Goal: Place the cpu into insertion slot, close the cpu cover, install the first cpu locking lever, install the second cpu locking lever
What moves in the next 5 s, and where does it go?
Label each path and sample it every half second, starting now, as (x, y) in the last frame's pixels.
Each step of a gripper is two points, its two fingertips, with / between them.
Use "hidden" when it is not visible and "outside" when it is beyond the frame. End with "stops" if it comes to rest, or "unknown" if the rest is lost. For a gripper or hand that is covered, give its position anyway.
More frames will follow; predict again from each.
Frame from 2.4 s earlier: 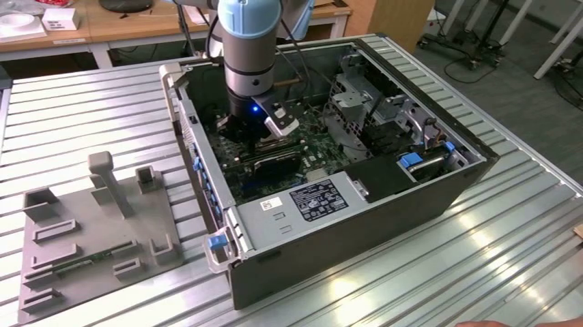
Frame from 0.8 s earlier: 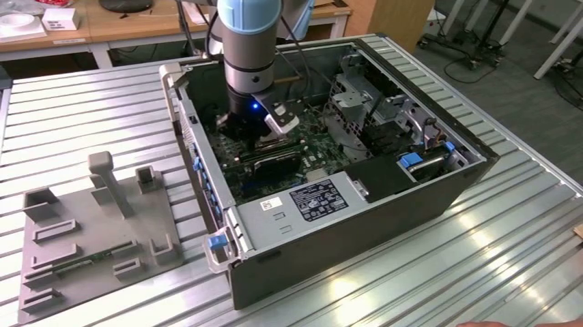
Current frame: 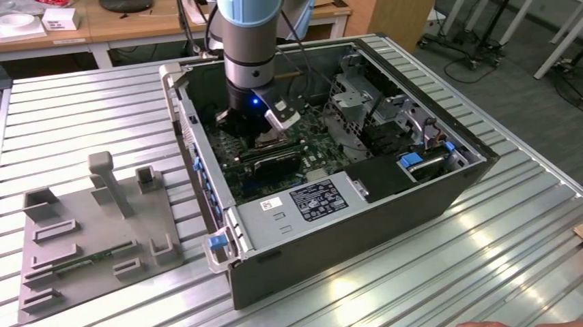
gripper: (252, 146)/(252, 147) (252, 146)/(252, 146) (253, 146)/(252, 146) (255, 145)/(255, 145) (259, 144)/(258, 144) (261, 143)/(261, 143) (263, 142)/(262, 142) (262, 141)/(262, 141) (261, 138)/(261, 138) (262, 136)/(262, 136) (265, 134)/(265, 134)

